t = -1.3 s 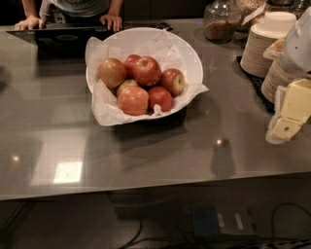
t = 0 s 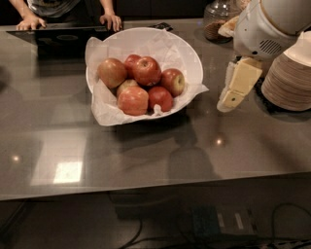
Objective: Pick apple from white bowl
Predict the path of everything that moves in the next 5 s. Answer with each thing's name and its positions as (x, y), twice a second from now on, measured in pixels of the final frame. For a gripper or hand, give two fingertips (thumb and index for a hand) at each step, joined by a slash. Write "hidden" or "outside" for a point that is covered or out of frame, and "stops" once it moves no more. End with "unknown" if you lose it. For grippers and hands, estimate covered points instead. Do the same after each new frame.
robot gripper: (221, 108)/(219, 32) (217, 106)/(220, 30) (204, 95)/(208, 21) (189, 83)/(192, 12) (180, 79)/(181, 19) (171, 77)/(169, 28) (163, 78)/(160, 34) (155, 82)/(150, 40) (150, 85)/(145, 45) (147, 87)/(142, 49) (146, 87)/(142, 51)
human hand on the left: (45, 27)/(34, 29) (71, 21)/(68, 26) (78, 18)/(78, 25) (76, 18)/(76, 25) (74, 17)/(75, 25) (75, 17)/(76, 24) (79, 18)/(79, 25) (81, 19)/(81, 26) (82, 19)/(82, 26) (82, 19)/(82, 26) (81, 20)/(80, 25)
human hand on the right: (103, 24)/(109, 29) (96, 22)/(100, 24) (93, 21)/(98, 23) (92, 22)/(99, 23) (92, 22)/(99, 23) (91, 22)/(98, 23) (91, 22)/(98, 23) (91, 22)/(98, 23) (91, 22)/(98, 23) (91, 22)/(98, 23) (89, 20)/(98, 23)

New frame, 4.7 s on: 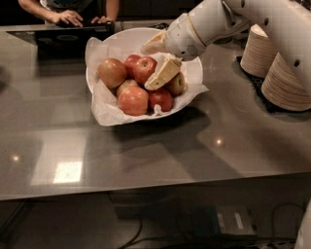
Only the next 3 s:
red apple: (147, 71) (147, 71) (146, 69) (147, 68) (148, 67) (154, 61) (167, 44)
robot gripper: (146, 87)/(141, 51) (145, 87)/(141, 52) (143, 87)/(140, 55) (143, 85)/(141, 55) (143, 83)/(141, 55) (147, 77)/(146, 49) (160, 62)/(157, 30)
human hand on the left: (83, 19)/(82, 26) (77, 20)/(75, 25) (66, 21)/(60, 27) (66, 22)/(58, 28) (66, 23)/(57, 28) (70, 22)/(62, 27) (82, 18)/(81, 25)
human hand on the right: (91, 23)/(98, 23) (87, 21)/(96, 24) (82, 22)/(88, 27) (87, 20)/(92, 24) (92, 17)/(95, 22) (95, 17)/(98, 21) (94, 21)/(98, 23)

